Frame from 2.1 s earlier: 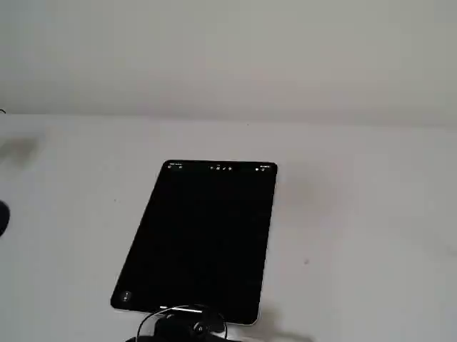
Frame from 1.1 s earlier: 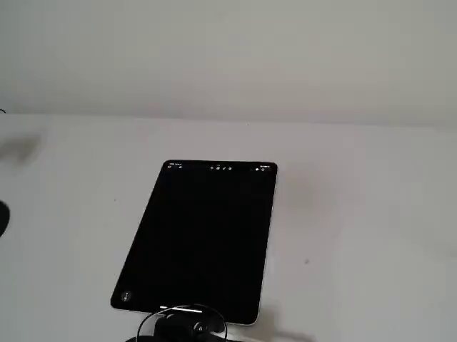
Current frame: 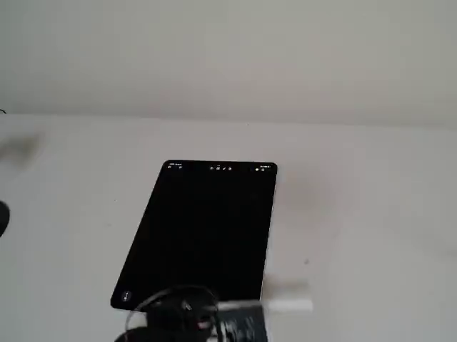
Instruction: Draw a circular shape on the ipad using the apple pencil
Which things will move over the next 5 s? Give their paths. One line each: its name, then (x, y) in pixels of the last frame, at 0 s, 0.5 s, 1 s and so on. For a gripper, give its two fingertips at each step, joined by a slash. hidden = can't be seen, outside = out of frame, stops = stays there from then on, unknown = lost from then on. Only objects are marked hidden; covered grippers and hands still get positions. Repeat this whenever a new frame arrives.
white Apple Pencil: (247, 306) (196, 203) (197, 184) (198, 165) (199, 166) (188, 168) (176, 173) (180, 177) (193, 170) (193, 166) (192, 166)
black robot gripper: (199, 301)/(199, 311) (175, 225)/(184, 229) (186, 207)/(194, 208) (196, 188)/(205, 187) (197, 190)/(206, 189) (188, 192)/(196, 191) (178, 198)/(186, 196) (181, 204)/(190, 202) (194, 197)/(202, 195) (194, 192)/(203, 190) (194, 192)/(202, 190)

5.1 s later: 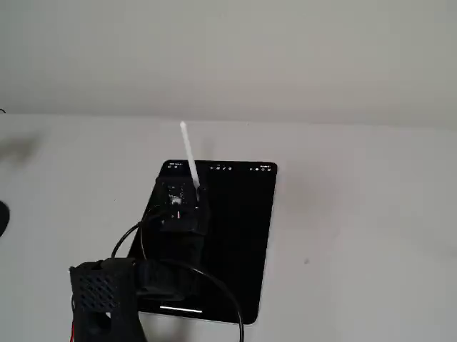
white Apple Pencil: (192, 166) (191, 166) (191, 167) (197, 161) (208, 151) (218, 141) (220, 200) (222, 260) (223, 310) (226, 324) (226, 324)
black robot gripper: (193, 192)/(202, 190) (193, 192)/(201, 190) (192, 193)/(201, 191) (191, 185)/(199, 185) (188, 172)/(195, 176) (186, 158)/(192, 166) (183, 209)/(187, 217) (180, 259)/(181, 268) (179, 302)/(178, 311) (182, 316)/(181, 325) (182, 316)/(181, 325)

